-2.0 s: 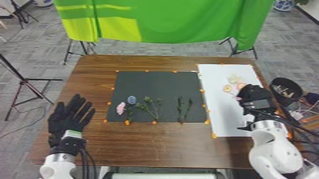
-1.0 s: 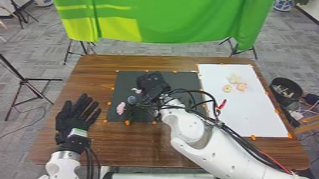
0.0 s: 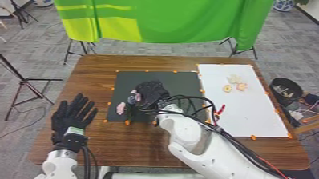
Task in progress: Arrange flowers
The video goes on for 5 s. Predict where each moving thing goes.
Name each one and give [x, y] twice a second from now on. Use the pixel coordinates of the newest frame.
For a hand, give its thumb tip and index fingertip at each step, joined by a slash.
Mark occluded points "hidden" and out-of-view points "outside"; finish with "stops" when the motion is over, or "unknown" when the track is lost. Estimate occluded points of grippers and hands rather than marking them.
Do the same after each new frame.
small cream-yellow flower: [227, 88] hidden hidden hidden hidden hidden hidden hidden hidden hidden [157, 97]
left robot hand: [64, 101]/[80, 94] [63, 103]/[79, 96] [62, 105]/[78, 98] [61, 107]/[77, 99] [61, 109]/[77, 101] [61, 109]/[77, 102] [63, 108]/[79, 101] [65, 106]/[82, 100] [63, 107]/[81, 100] [61, 107]/[80, 100] [58, 108]/[77, 100]
right robot hand: [141, 101]/[138, 94] [171, 99]/[166, 94] [201, 98]/[194, 94] [231, 96]/[223, 93] [228, 102]/[223, 98] [213, 97]/[209, 93] [180, 91]/[176, 88] [155, 97]/[152, 93] [155, 100]/[152, 95] [157, 100]/[155, 91] [188, 93]/[183, 82]

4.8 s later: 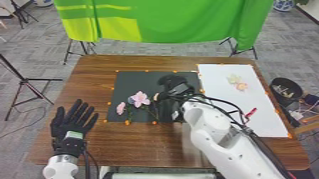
peach flower: [242, 87] hidden hidden [241, 90] [235, 88] [230, 81] [200, 84] [175, 90] [187, 94] [189, 96] [191, 94]
white flower with yellow centre: [234, 80] hidden [234, 80] [240, 86] [235, 88] [233, 90] stops
left robot hand: [61, 107]/[79, 100] [54, 108]/[74, 99] [55, 109]/[75, 100] [55, 109]/[74, 101] [55, 110]/[74, 101] [55, 111]/[74, 102] [56, 109]/[75, 101] [57, 108]/[75, 100] [55, 109]/[74, 101] stops
right robot hand: [160, 98]/[159, 84] [229, 85]/[220, 81] [240, 91]/[232, 91] [242, 96]/[240, 91] [239, 98]/[235, 92] [234, 89]/[231, 84] [204, 90]/[202, 86] [180, 95]/[177, 90] [191, 98]/[189, 92] stops

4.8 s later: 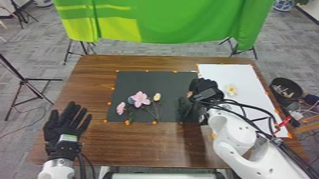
peach flower: [191, 94] hidden hidden [186, 102] hidden [186, 101] stops
white flower with yellow centre: [231, 90] [231, 90] [231, 90] [231, 90] [231, 90] [231, 90] hidden hidden [225, 100] [213, 105] [200, 109]
right robot hand: [192, 99]/[190, 92] [189, 102]/[187, 97] [187, 104]/[183, 99] [187, 104]/[179, 97] [186, 103]/[183, 96] [185, 101]/[180, 89] [221, 95]/[215, 88] [229, 97]/[223, 91] [230, 102]/[224, 98] [220, 107]/[214, 103] [208, 112]/[203, 107]

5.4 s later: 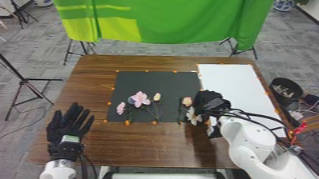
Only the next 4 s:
left robot hand: [58, 111]/[75, 103] [57, 110]/[74, 103] [55, 96]/[73, 88] [42, 82]/[59, 73] [37, 74]/[54, 65] [32, 75]/[47, 66] [27, 79]/[47, 70] [21, 84]/[42, 74] [17, 88]/[38, 77]
right robot hand: [201, 116]/[196, 112] [202, 103]/[195, 88] [226, 54]/[223, 38] [221, 62]/[229, 39] [220, 64]/[228, 42] [219, 66]/[224, 49] [218, 64]/[221, 49] [218, 65]/[221, 51] [218, 66]/[221, 52]

